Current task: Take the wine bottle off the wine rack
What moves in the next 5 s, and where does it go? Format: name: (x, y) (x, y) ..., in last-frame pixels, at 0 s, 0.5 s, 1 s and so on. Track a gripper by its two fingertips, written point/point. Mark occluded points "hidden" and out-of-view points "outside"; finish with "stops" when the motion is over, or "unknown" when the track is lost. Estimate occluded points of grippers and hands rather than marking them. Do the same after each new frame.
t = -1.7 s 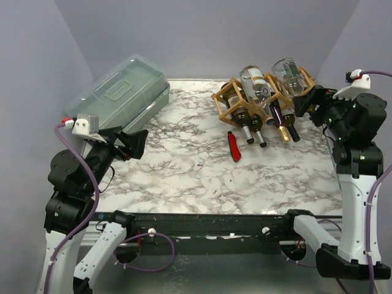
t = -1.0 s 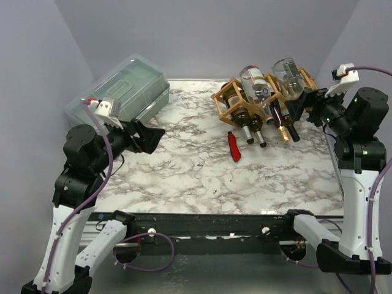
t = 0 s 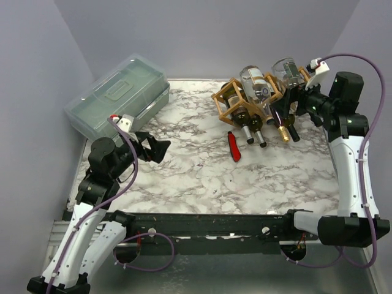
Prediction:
robot's right gripper: (272, 104)/(291, 96) (258, 108)/(275, 103) (257, 108)/(273, 105) (257, 110)/(272, 107) (255, 110)/(269, 108) (254, 109)/(268, 107) (254, 109)/(268, 107) (254, 109)/(268, 107) (256, 109)/(266, 108) stops

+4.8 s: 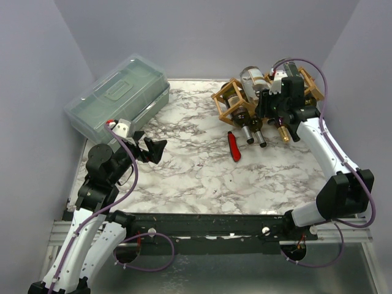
clear glass bottle with dark cap: (258, 91) (259, 92) (261, 93) (262, 92) (260, 88) (254, 89) (247, 92) (240, 94) (230, 109) (220, 128) (216, 154)
robot's left gripper: (145, 131)/(166, 140) (145, 131)/(166, 140) (145, 131)/(166, 139) (145, 131)/(166, 140) (145, 132)/(167, 140) (145, 132)/(167, 140) (146, 132)/(167, 141) (149, 132)/(169, 142) (152, 133)/(172, 145) (159, 137)/(176, 154) (175, 149)/(186, 173)
robot's right gripper: (258, 110)/(268, 108) (261, 112)/(271, 110) (262, 112)/(272, 110) (264, 110)/(273, 108) (262, 108)/(272, 106) (259, 105)/(268, 103) (254, 108)/(262, 106) (248, 112)/(255, 109) (239, 124)/(245, 121) (233, 143)/(238, 138) (232, 167)/(235, 161)

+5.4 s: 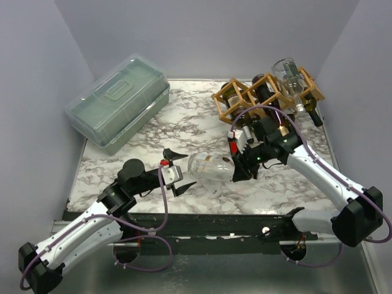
clear glass bottle with dark cap: (217, 168) (220, 175) (222, 176) (224, 173) (228, 169) (228, 168) (225, 170) stops
robot's left gripper: (189, 157)/(197, 181) (202, 163)/(207, 187) (213, 161)/(217, 185) (219, 163)/(223, 186) (212, 164)/(219, 188) (204, 166)/(214, 188) (212, 161)/(223, 183) (215, 160)/(225, 180) (218, 157)/(228, 177) stops
robot's right gripper: (233, 179)/(236, 172) (237, 183)/(240, 176) (237, 183)/(240, 176) (237, 180)/(241, 173) (245, 172)/(248, 164) (246, 171)/(248, 162) (240, 171)/(241, 162) stops

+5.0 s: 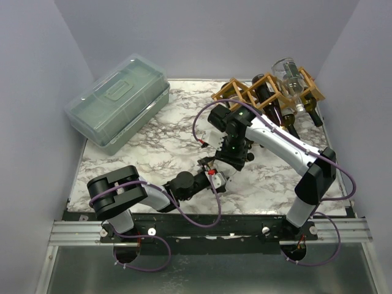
clear glass bottle with dark cap: (225, 169) (222, 168) (222, 167) (221, 167) (221, 167) (221, 167) (221, 167) (220, 168) (218, 169) stops
robot's left gripper: (218, 157)/(229, 176) (216, 157)/(227, 175) (215, 158)/(226, 176) (214, 159)/(227, 176) (214, 159)/(227, 176) (214, 159)/(227, 176) (214, 160)/(228, 177) (208, 164)/(223, 180) (201, 167)/(215, 183) (198, 152)/(213, 169) (212, 145)/(226, 162)
robot's right gripper: (238, 169)/(240, 160) (227, 172)/(232, 154) (223, 147)/(231, 129) (228, 148)/(236, 132) (227, 155)/(233, 142) (229, 153)/(231, 147) (229, 151)/(231, 146) (228, 153)/(229, 148) (226, 151)/(227, 146) (221, 150)/(223, 145) (220, 150)/(221, 145)

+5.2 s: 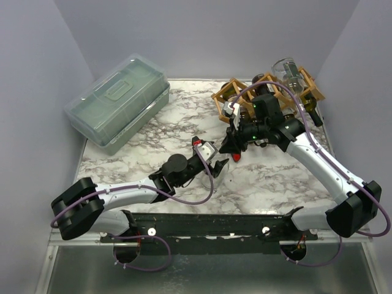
clear glass bottle with dark cap: (215, 170) (214, 170) (214, 169) (212, 169) (205, 149) (197, 129) (190, 109) (191, 101) (191, 98) (189, 98) (187, 97)
robot's left gripper: (215, 143)/(229, 158) (219, 140)/(231, 151) (223, 143)/(229, 149) (220, 143)/(226, 149) (210, 138)/(216, 143) (193, 119)/(200, 122) (186, 91)/(193, 93) (186, 78)/(193, 80) (186, 76)/(192, 78) (184, 75)/(191, 77) (177, 64)/(196, 70)
robot's right gripper: (220, 150)/(221, 145) (219, 150)/(221, 145) (218, 148)/(220, 143) (216, 143)/(222, 128) (233, 134)/(239, 120) (235, 143)/(239, 130) (236, 146)/(238, 131) stops

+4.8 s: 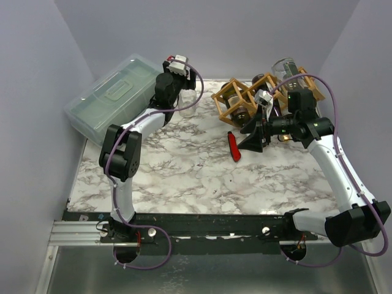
robot's left gripper: (179, 67)/(195, 71) (172, 74)/(193, 80) (164, 100)/(183, 101) (158, 117)/(178, 118) (155, 125)/(175, 127) stops
robot's right gripper: (238, 146)/(240, 132) (241, 143)/(245, 129) (243, 133)/(250, 121) (253, 112)/(270, 106) (274, 98)/(296, 96) (288, 100)/(309, 98) (289, 99)/(307, 97) (287, 101)/(303, 99) (288, 101)/(302, 99) (288, 104)/(301, 103) (287, 104)/(299, 103)

